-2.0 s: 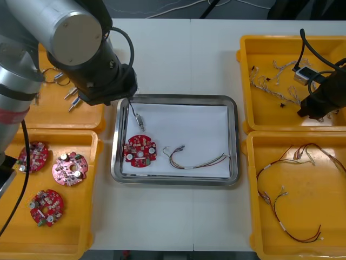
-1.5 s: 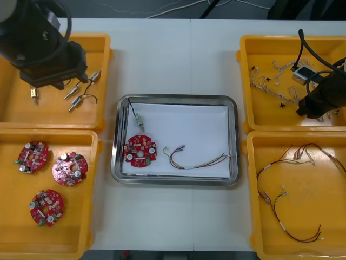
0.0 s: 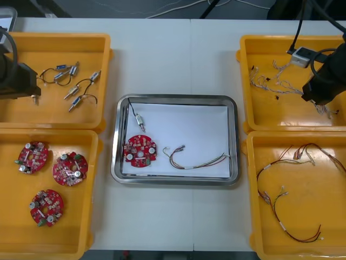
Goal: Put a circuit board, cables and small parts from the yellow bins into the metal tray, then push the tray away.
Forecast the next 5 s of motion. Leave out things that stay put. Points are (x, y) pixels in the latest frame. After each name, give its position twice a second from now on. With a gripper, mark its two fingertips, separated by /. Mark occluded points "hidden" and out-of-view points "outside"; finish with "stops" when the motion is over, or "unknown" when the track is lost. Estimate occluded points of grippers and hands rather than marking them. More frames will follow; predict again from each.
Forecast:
white twisted cable: (301, 96) (297, 87) (267, 87) (225, 95) (208, 111) (201, 121) (198, 126) stops
robot's left gripper: (39, 93)/(18, 96) (58, 89)/(38, 90) (62, 91)/(43, 92) (66, 97)/(49, 96) (76, 108)/(60, 108) (82, 106)/(66, 106) (83, 101)/(67, 101) (82, 102)/(67, 97) (82, 104)/(68, 99) (84, 106)/(70, 100) (82, 107)/(75, 103)
robot's right gripper: (304, 98)/(304, 98) (303, 88)/(304, 88) (269, 89)/(269, 88) (223, 98)/(224, 97) (208, 114)/(208, 114) (200, 125)/(200, 125) (199, 135)/(203, 121) (202, 133)/(206, 118) (221, 117)/(227, 103) (252, 102)/(260, 88) (284, 87)/(295, 75)

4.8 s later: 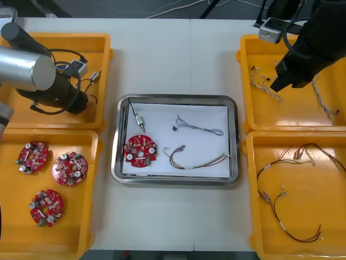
small metal part with blue label and wire: (80, 101) (80, 101) (81, 101) (78, 97) (75, 94) (82, 95) (101, 97) (120, 99) (143, 106) (154, 114) (157, 118)
robot's left gripper: (84, 107)/(72, 102) (80, 106)/(76, 104) (81, 108)/(77, 106) (75, 104)/(71, 102) (71, 100)/(67, 98) (75, 98)/(70, 98) (94, 103)/(88, 103) (120, 104)/(114, 105) (143, 112)/(137, 112) (154, 119)/(148, 119) (155, 124)/(150, 124)
robot's right gripper: (272, 90)/(282, 77) (297, 90)/(311, 82) (311, 91)/(330, 89) (322, 108)/(343, 110) (330, 133)/outside (331, 149)/outside stops

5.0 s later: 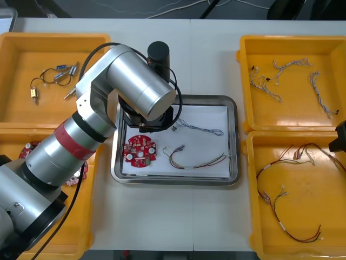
robot's left gripper: (155, 124)/(150, 124) (156, 124)/(151, 123) (157, 125)/(152, 125) (158, 125)/(150, 124) (161, 126)/(144, 126) (158, 120)/(139, 120) (132, 98)/(113, 99) (88, 95)/(68, 98) (50, 108)/(30, 109) (30, 125)/(9, 128) (22, 126)/(0, 127)
robot's right gripper: (331, 150)/outside (331, 150)/outside (331, 150)/outside (331, 150)/outside (331, 150)/outside (331, 150)/outside (325, 149)/outside (289, 152)/(309, 146) (262, 159)/(275, 145) (226, 166)/(232, 148) (194, 178)/(196, 159)

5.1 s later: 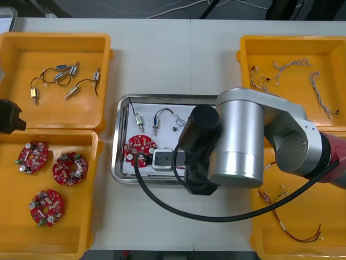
white twisted cable: (197, 127) (197, 127) (197, 127) (197, 127) (197, 128) (195, 121) (195, 105) (197, 88) (199, 74) (199, 63) (198, 56)
small metal part with blue label and wire: (158, 120) (158, 120) (158, 120) (159, 120) (158, 121) (157, 116) (158, 99) (161, 82) (164, 67) (165, 56) (164, 49)
metal tray: (175, 140) (175, 140) (175, 140) (175, 140) (175, 141) (175, 134) (175, 116) (178, 98) (180, 82) (180, 70) (179, 63)
robot's right gripper: (192, 183)/(192, 163) (184, 197)/(182, 177) (177, 193)/(176, 174) (179, 196)/(179, 177) (180, 188)/(180, 183) (180, 180)/(180, 174) (180, 157)/(180, 153) (182, 137)/(182, 132) (184, 119)/(184, 115) (183, 107)/(183, 103) (180, 97)/(180, 93)

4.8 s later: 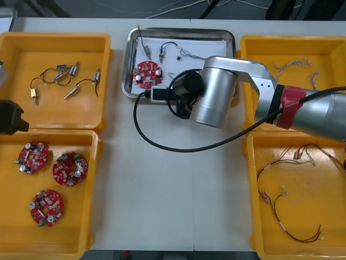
robot's right gripper: (182, 100)/(182, 96) (179, 96)/(179, 93) (176, 106)/(176, 90) (184, 112)/(183, 95) (196, 112)/(199, 94) (226, 122)/(240, 108) (262, 133)/(281, 124) (297, 143)/(319, 143) (318, 150)/(341, 152) (332, 155)/outside (332, 159)/outside

